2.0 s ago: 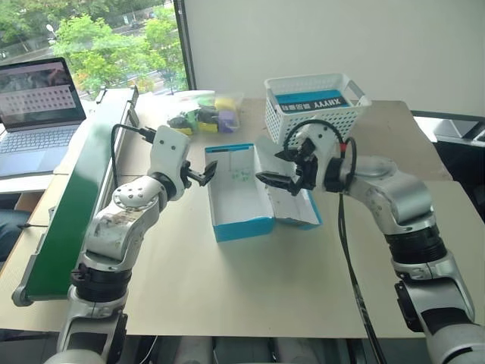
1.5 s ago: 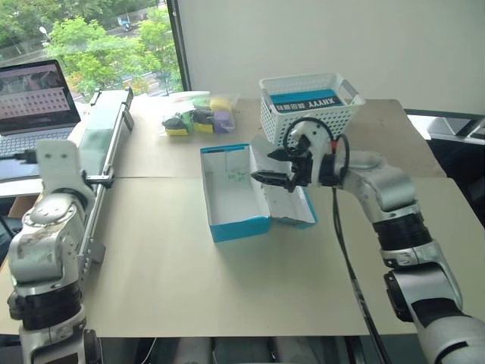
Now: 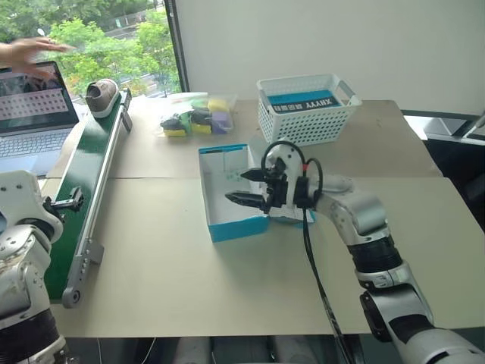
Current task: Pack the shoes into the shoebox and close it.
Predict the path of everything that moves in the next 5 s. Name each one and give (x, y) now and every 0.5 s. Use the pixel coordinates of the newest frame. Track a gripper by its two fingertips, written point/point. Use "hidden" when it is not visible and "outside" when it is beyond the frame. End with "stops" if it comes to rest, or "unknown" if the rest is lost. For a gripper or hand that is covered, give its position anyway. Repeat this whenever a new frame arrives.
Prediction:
grey-brown sneaker with white sole: (103, 98) (94, 119) (86, 142) (74, 168) (67, 185) (121, 149) (227, 103) (262, 113) (239, 145) (214, 178) (236, 190)
left gripper: (79, 189)/(33, 184) (87, 192)/(42, 187) (81, 197)/(36, 193) (84, 202)/(40, 195) (82, 205)/(45, 195) (134, 168)/(102, 159) (231, 130)/(209, 124) (258, 138)/(235, 129) (222, 157)/(197, 143) (194, 160)/(166, 143) (192, 150)/(165, 135)
right gripper: (224, 196)/(240, 175) (229, 194)/(245, 175) (231, 194)/(248, 175) (233, 195)/(250, 176) (236, 195)/(253, 176) (239, 167)/(254, 155) (246, 114)/(256, 115) (249, 108)/(255, 112) (231, 140)/(237, 139) (208, 171)/(214, 165) (234, 186)/(239, 177)

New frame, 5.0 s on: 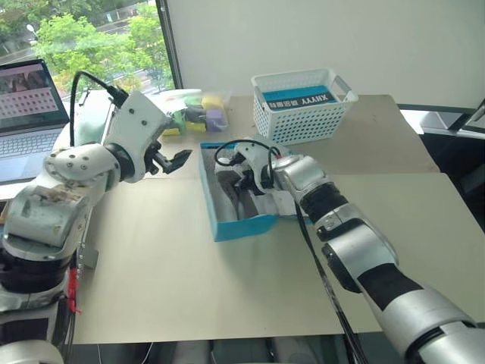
grey-brown sneaker with white sole: (236, 190) (248, 184) (256, 179) stops
grey-brown sneaker with white sole: hidden hidden hidden hidden (41, 71) (81, 98) (92, 122) (80, 149) (75, 175) (95, 157) (203, 130)
blue shoebox with hinged lid: (254, 190) (260, 184) (266, 178) stops
left gripper: (192, 150)/(165, 135) (202, 154)/(173, 141) (188, 160)/(157, 149) (152, 175)/(115, 169) (110, 175)/(69, 171) (87, 177)/(44, 173) (77, 169)/(34, 167) (80, 157)/(38, 154) (82, 173)/(55, 165) (100, 157)/(78, 150) (202, 132)/(183, 127)
right gripper: (234, 186)/(239, 177) (239, 177)/(245, 168) (239, 158)/(248, 148) (233, 147)/(247, 131) (220, 157)/(237, 134) (208, 180)/(225, 155) (205, 186)/(224, 161) (212, 183)/(232, 159) (221, 181)/(241, 158) (227, 176)/(248, 155) (260, 111)/(272, 127)

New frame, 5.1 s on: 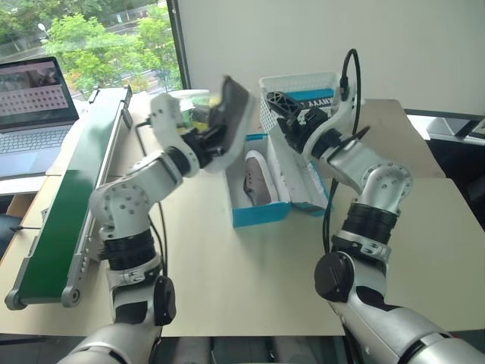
grey-brown sneaker with white sole: (229, 125) (244, 132) (244, 137) (243, 142) (229, 164) (226, 178) (234, 184) (238, 189) stops
left gripper: (227, 127)/(208, 123) (222, 130)/(202, 126) (196, 130)/(176, 127) (171, 131)/(149, 127) (167, 146)/(145, 141) (160, 151)/(136, 145) (153, 150)/(128, 143) (152, 148)/(126, 141) (171, 156)/(148, 147) (201, 174)/(185, 159) (216, 190)/(205, 168)
right gripper: (268, 96)/(277, 120) (260, 98)/(268, 118) (249, 102)/(256, 115) (238, 105)/(244, 113) (222, 137)/(228, 137) (215, 161)/(222, 155) (221, 173)/(228, 167) (225, 193)/(235, 184) (239, 184)/(253, 168) (272, 188)/(288, 172) (288, 215)/(303, 206)

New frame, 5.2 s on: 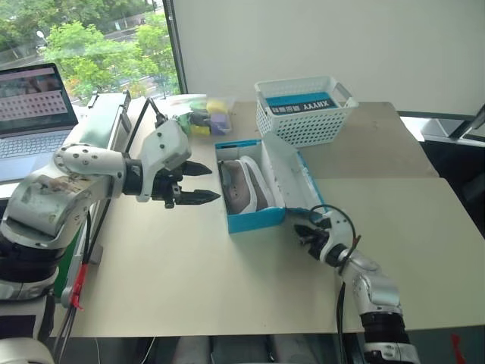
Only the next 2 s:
blue shoebox with hinged lid: (267, 183) (272, 172) (258, 175) (244, 181) (246, 183)
left gripper: (221, 196)/(213, 172) (214, 194)/(205, 170) (204, 188)/(194, 165) (195, 189)/(182, 167) (189, 193)/(175, 172)
right gripper: (294, 226)/(308, 220) (324, 183)/(331, 182) (290, 179)/(296, 178) (253, 189)/(258, 184) (252, 196)/(256, 189)

